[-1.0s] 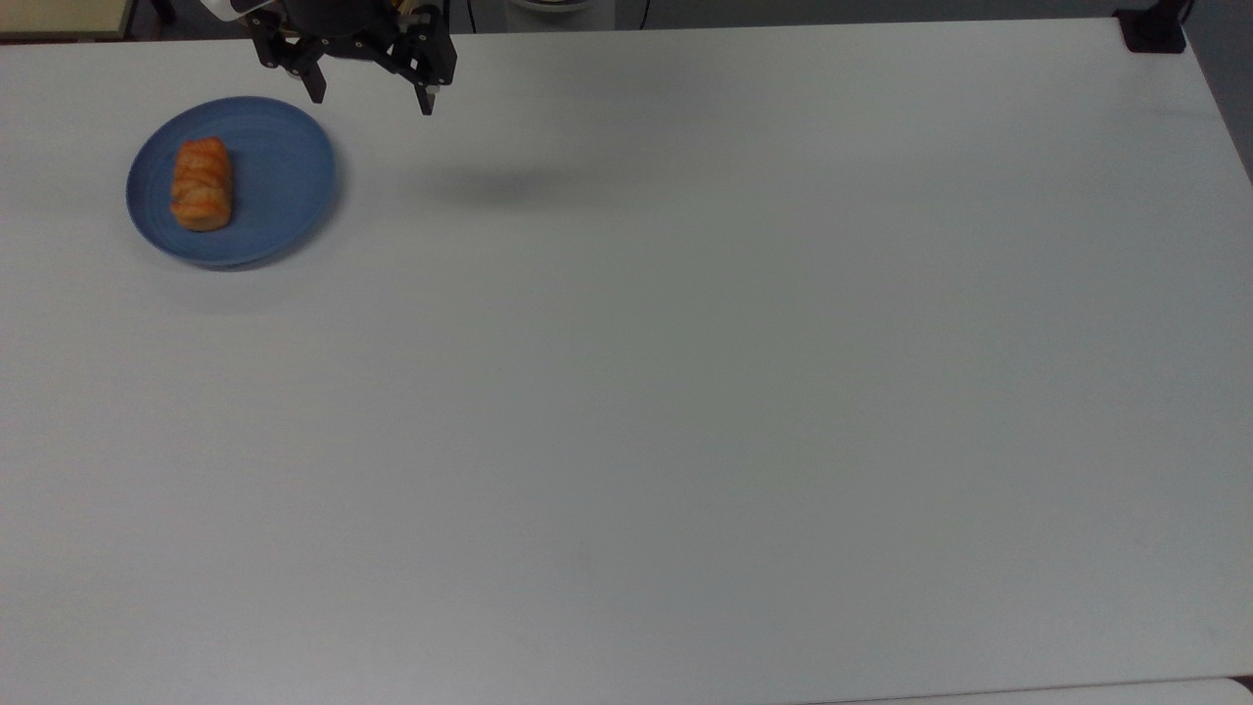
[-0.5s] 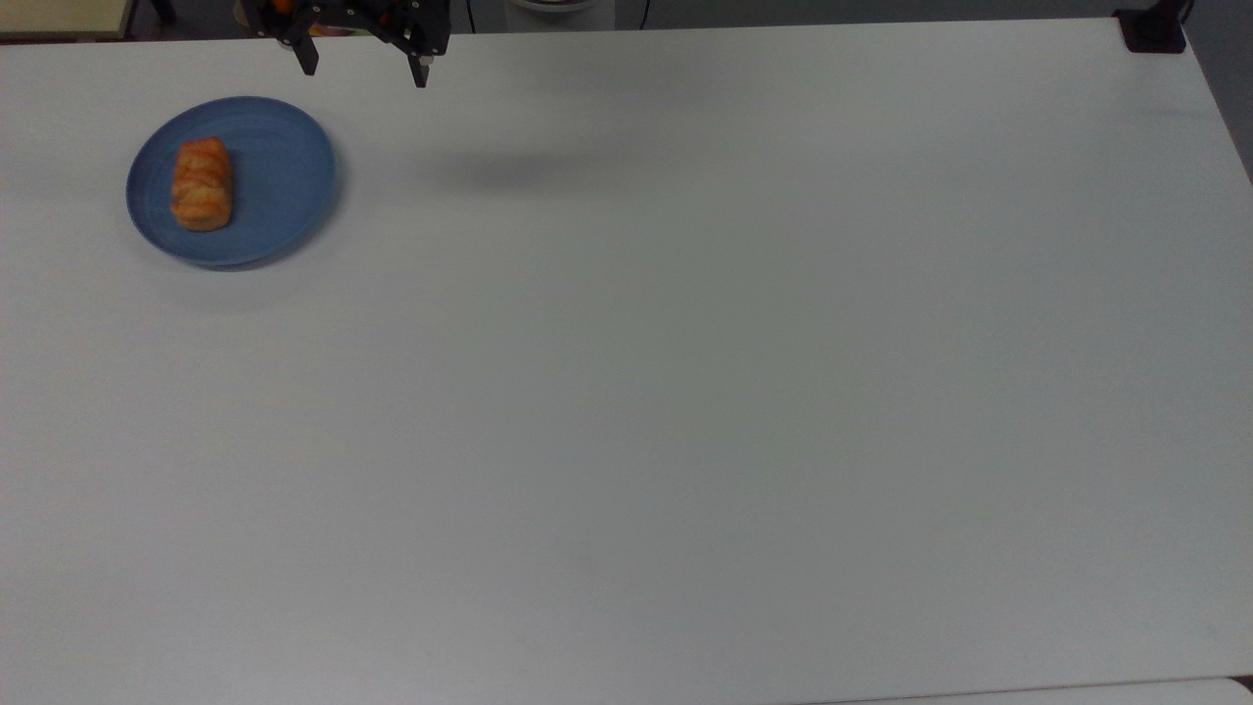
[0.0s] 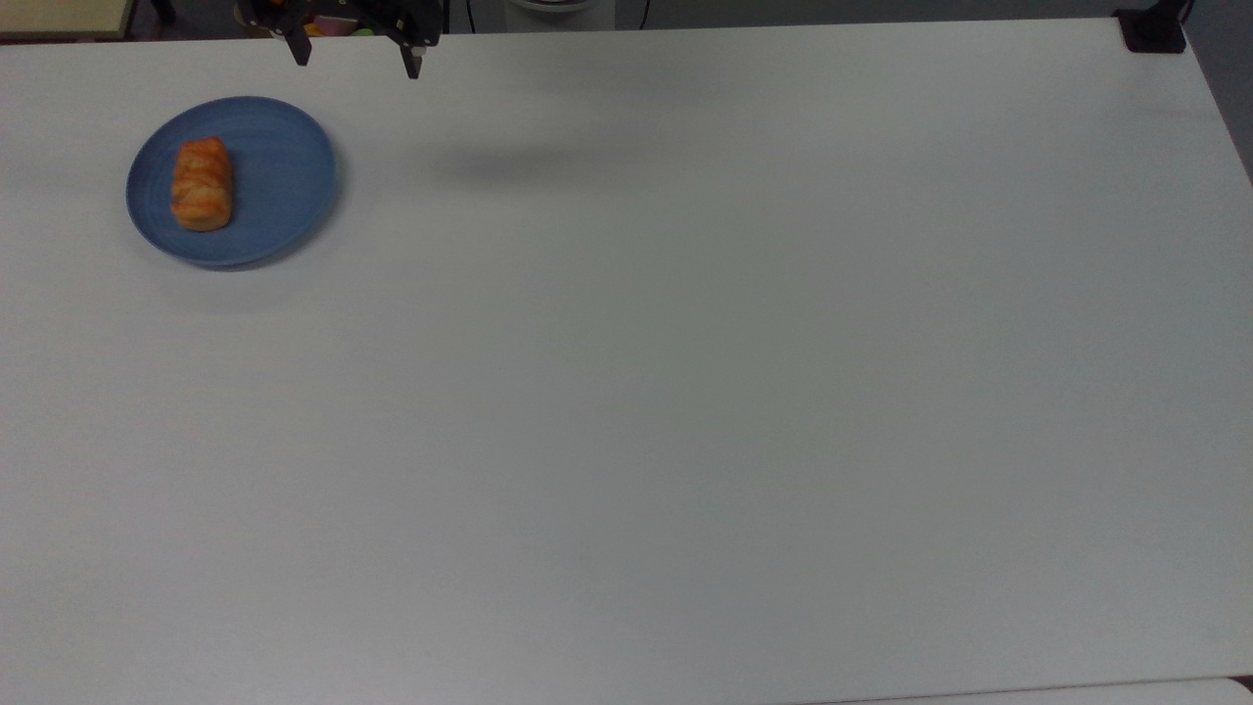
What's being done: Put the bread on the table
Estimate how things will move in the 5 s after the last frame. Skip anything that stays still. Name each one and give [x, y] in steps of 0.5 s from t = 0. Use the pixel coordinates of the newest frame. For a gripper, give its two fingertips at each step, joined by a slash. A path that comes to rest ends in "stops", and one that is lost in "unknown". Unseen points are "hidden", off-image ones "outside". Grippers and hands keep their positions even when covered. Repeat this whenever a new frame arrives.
golden bread pastry: [202, 184] [202, 184] [202, 184] [202, 184] [202, 184] [204, 186] [194, 171] [194, 92] [363, 87] [645, 127] [844, 248]
black robot gripper: [301, 65]/[413, 78] [220, 43]/[322, 61] [167, 89]/[258, 111] [159, 159]/[243, 178] [157, 176]/[231, 191] [185, 188]/[218, 198] [180, 171]/[202, 179] [179, 88]/[202, 98] [349, 72]/[376, 79] [635, 112]/[659, 112] [835, 239]/[857, 234]

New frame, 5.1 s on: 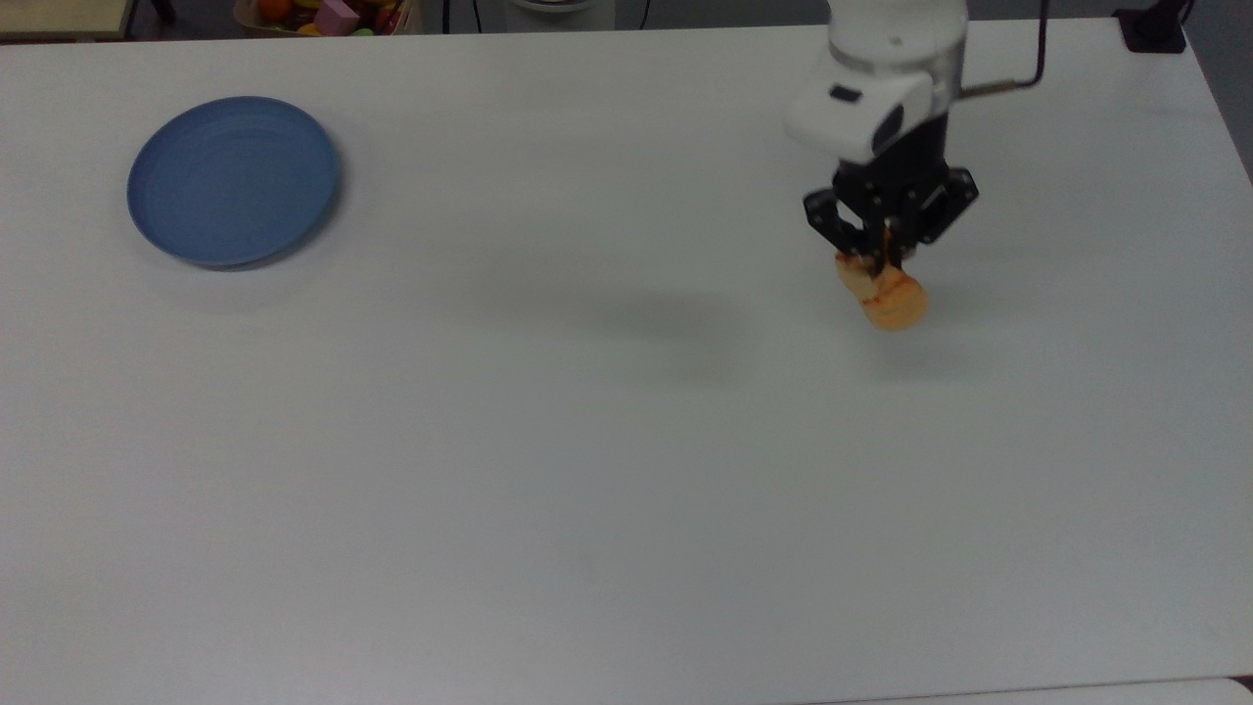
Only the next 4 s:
golden bread pastry: [883, 282] [932, 331] [930, 342] [920, 341] [929, 341] [940, 341] stops
black robot gripper: [875, 274]/[897, 268] [930, 330]/[949, 325] [928, 344]/[948, 339] [897, 352]/[980, 346] [896, 351]/[994, 344] [894, 309]/[1003, 301] [798, 183]/[919, 173] [671, 78]/[793, 67] outside

